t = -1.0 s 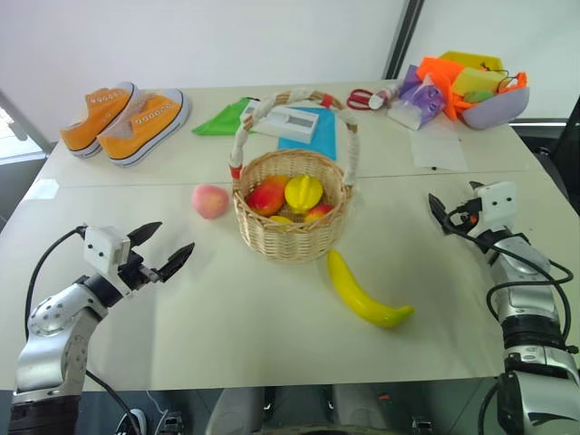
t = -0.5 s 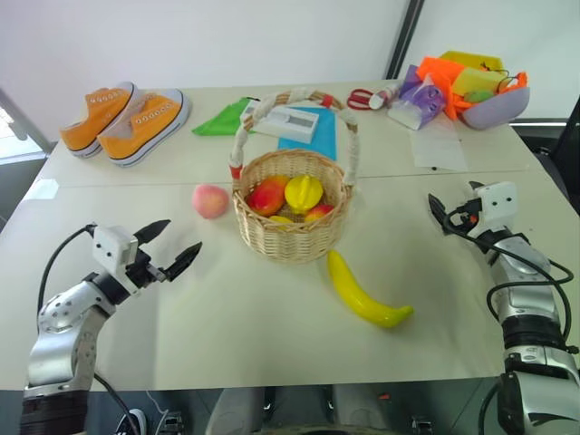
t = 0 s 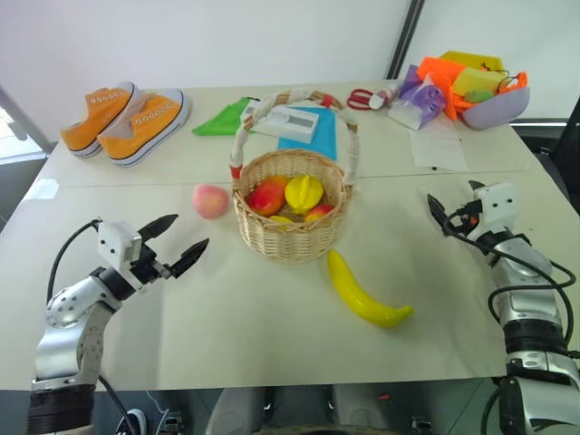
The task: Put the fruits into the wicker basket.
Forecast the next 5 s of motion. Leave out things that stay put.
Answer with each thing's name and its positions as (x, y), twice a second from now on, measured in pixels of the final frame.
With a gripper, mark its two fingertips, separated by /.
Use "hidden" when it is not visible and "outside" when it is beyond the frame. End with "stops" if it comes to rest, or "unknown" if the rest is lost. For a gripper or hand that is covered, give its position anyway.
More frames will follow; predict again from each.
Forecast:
yellow banana: (361, 297) (361, 297) (365, 297) (370, 296) (375, 295) (351, 214) (297, 191) (289, 204) stops
left gripper: (179, 215)/(209, 238) (185, 219)/(214, 245) (202, 236)/(223, 273) (217, 252)/(232, 298) (232, 267)/(240, 323) (216, 229)/(237, 268) (209, 210)/(236, 241) (209, 207)/(237, 234) (207, 198)/(236, 218) (205, 189)/(235, 201) (191, 186)/(222, 198)
right gripper: (428, 194)/(469, 180) (417, 199)/(455, 184) (398, 238)/(425, 218) (386, 277)/(405, 257) (374, 317)/(384, 295) (346, 239)/(363, 213) (296, 202)/(314, 173) (302, 208)/(321, 169) (319, 233)/(334, 188) (337, 258)/(348, 207) (345, 255)/(357, 205)

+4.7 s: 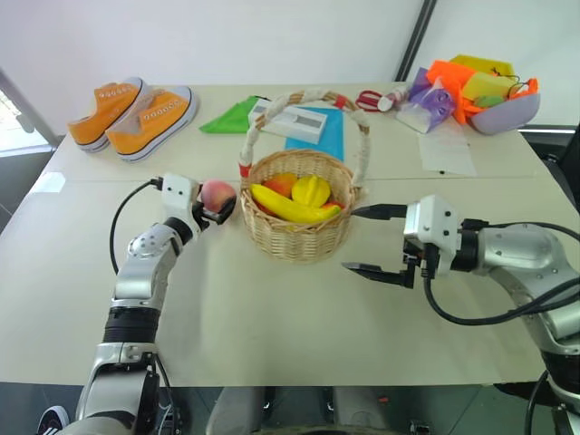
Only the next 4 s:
yellow banana: (292, 208) (292, 208) (295, 208) (298, 208) (296, 208) (293, 208) (309, 207) (421, 210) (496, 219)
pink peach: (217, 197) (195, 199) (232, 193) (293, 196) (303, 207) (300, 207) (319, 205) (431, 212) (508, 222)
wicker fruit basket: (300, 195) (300, 195) (303, 195) (305, 195) (304, 195) (300, 195) (317, 192) (432, 198) (505, 211)
left gripper: (206, 185)/(236, 196) (181, 186)/(213, 199) (216, 177)/(250, 198) (274, 165)/(307, 193) (254, 175)/(284, 205) (200, 193)/(228, 228) (194, 193)/(223, 226) (257, 200)/(277, 235) (293, 206)/(307, 245)
right gripper: (341, 264)/(352, 212) (348, 248)/(361, 200) (358, 241)/(372, 195) (365, 235)/(382, 193) (364, 206)/(389, 172) (354, 168)/(381, 150) (367, 155)/(383, 150) (493, 194)/(504, 192) outside

